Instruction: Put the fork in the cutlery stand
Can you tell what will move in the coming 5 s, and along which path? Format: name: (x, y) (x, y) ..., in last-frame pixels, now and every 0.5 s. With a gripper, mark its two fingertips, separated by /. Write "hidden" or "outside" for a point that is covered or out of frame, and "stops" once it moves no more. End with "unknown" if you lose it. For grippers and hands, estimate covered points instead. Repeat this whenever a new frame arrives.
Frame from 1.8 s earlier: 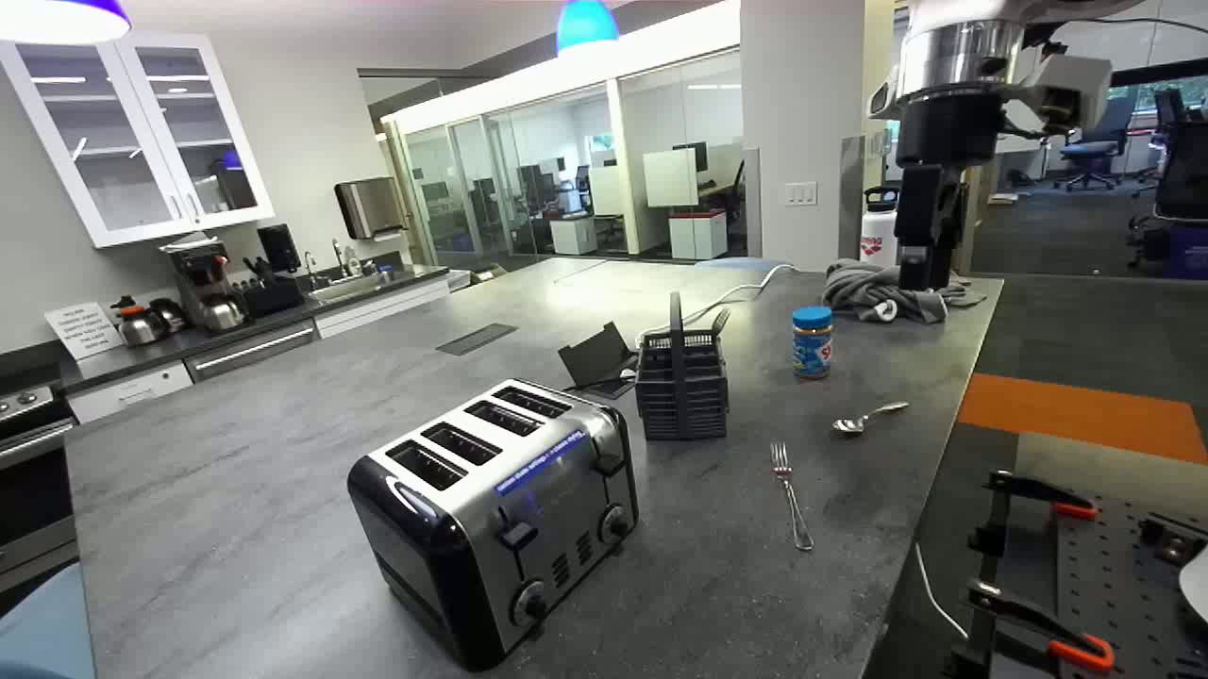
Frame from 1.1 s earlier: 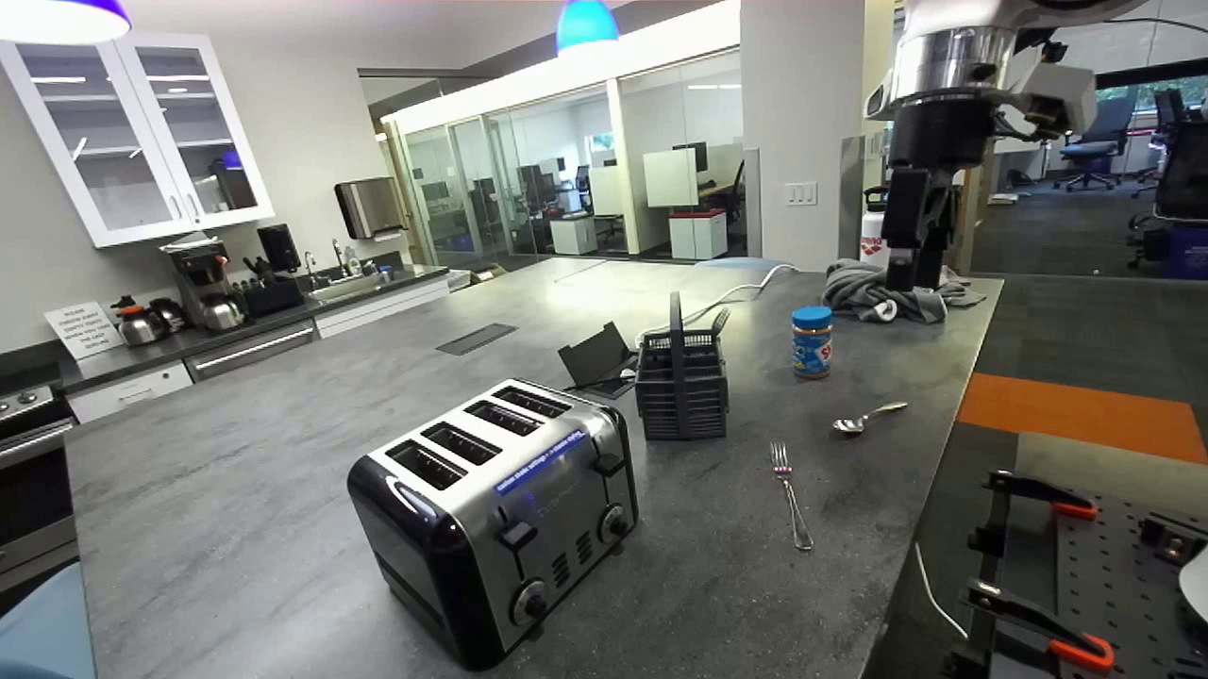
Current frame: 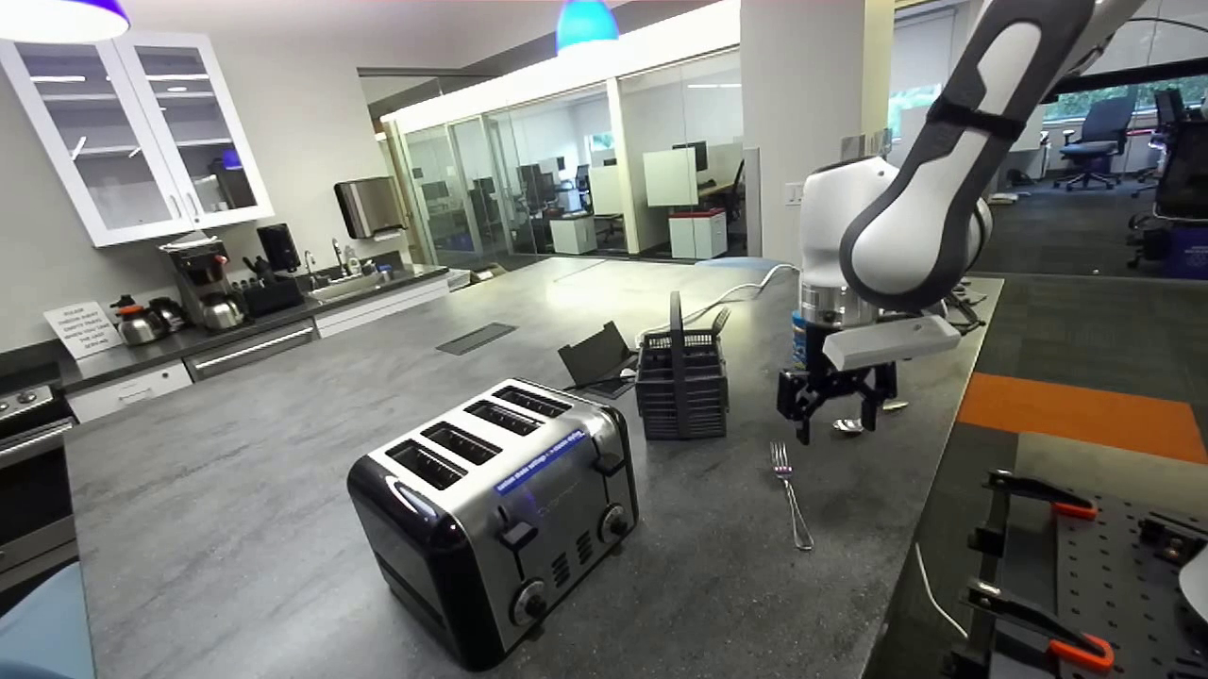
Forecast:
silver fork: (791, 496) (791, 496) (791, 496) (791, 496) (791, 496) (791, 496) (791, 496) (782, 489) (767, 424) (749, 370) (741, 345)
gripper: (864, 427)/(805, 440) (863, 435)/(804, 448) (847, 450)/(784, 459) (832, 457)/(770, 462) (830, 472)/(767, 476) (822, 487)/(763, 488) (802, 492)/(776, 491) (783, 488)/(779, 488) (765, 424)/(761, 424) (747, 363)/(744, 364) (737, 340)/(733, 341)

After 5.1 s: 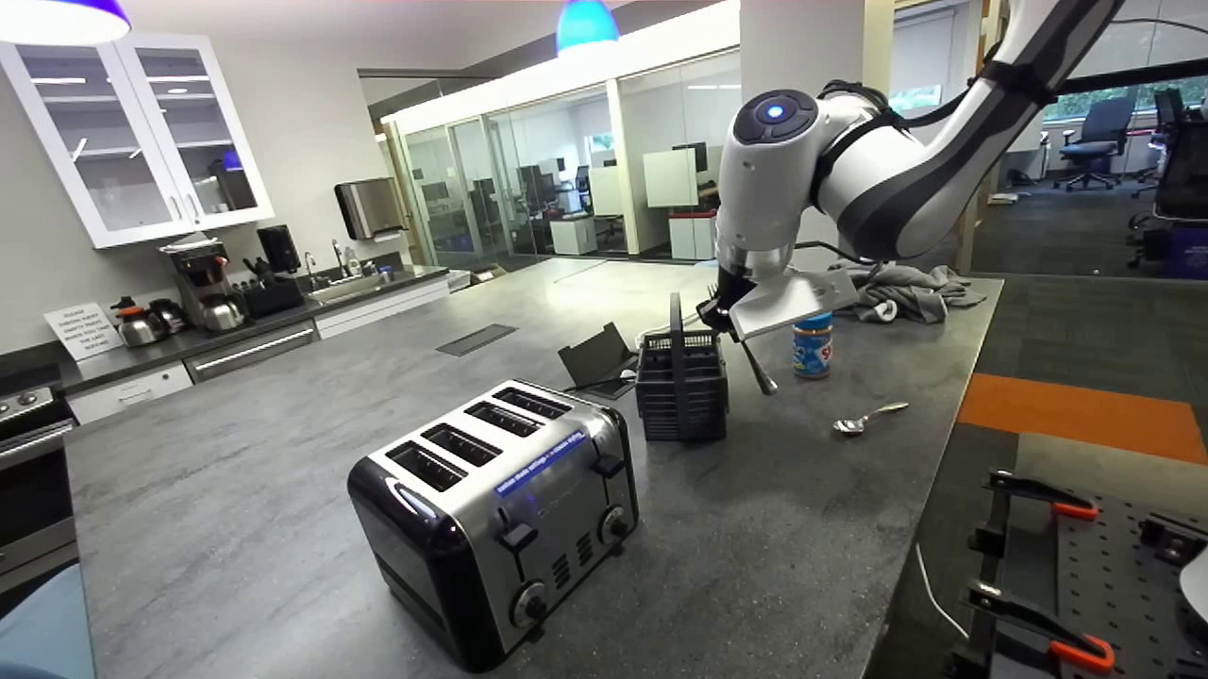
silver fork: (740, 339) (748, 332) (752, 320) (747, 303) (735, 301) (724, 298) (718, 286) (703, 275) (695, 276) (693, 289) (679, 309)
gripper: (738, 336)/(734, 337) (754, 336)/(750, 337) (756, 318)/(752, 319) (745, 292)/(742, 294) (730, 289)/(726, 290) (726, 301)/(723, 302) (721, 285)/(717, 286) (703, 276)/(699, 277) (693, 268)/(690, 269) (695, 287)/(691, 288) (680, 301)/(676, 302)

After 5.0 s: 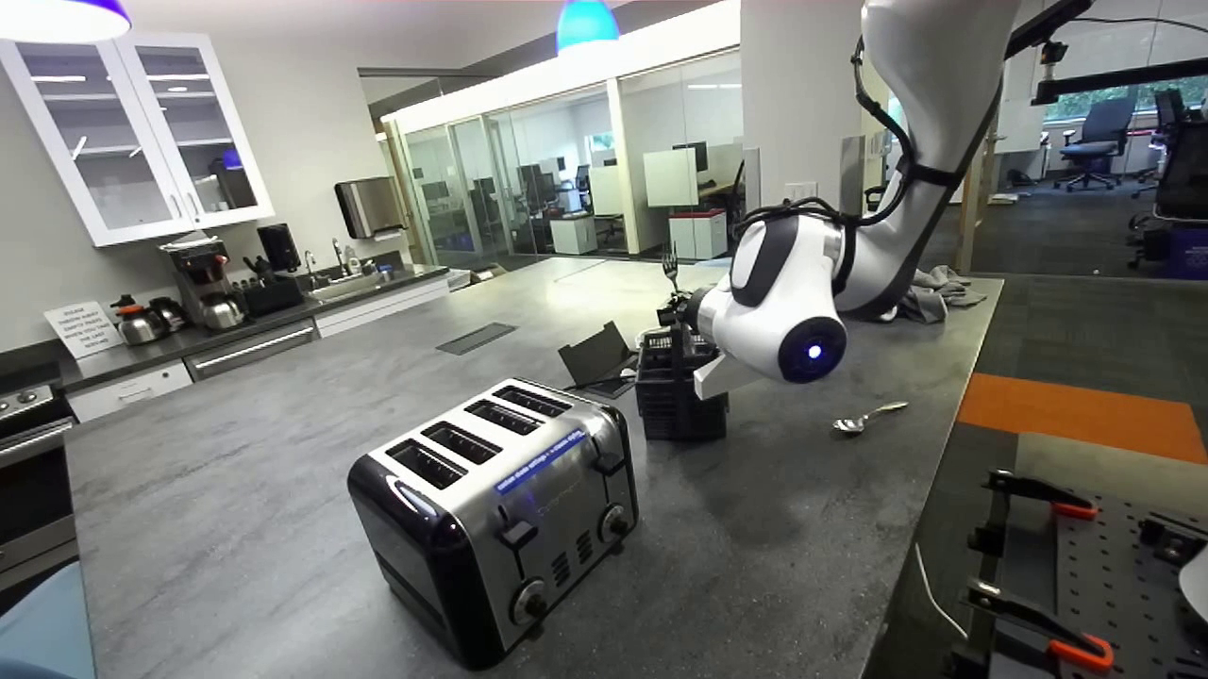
silver fork: (679, 309) (678, 320) (676, 321) (677, 322) (689, 322) (702, 321) (709, 334) stops
gripper: (680, 301)/(676, 302) (677, 315)/(674, 316) (676, 319)/(673, 320) (676, 320)/(673, 321) (680, 301)/(676, 301) (705, 318)/(701, 318) (712, 340)/(709, 341) (729, 349)/(708, 352) (730, 325)/(681, 329) (727, 286)/(674, 284) (721, 261)/(665, 262)

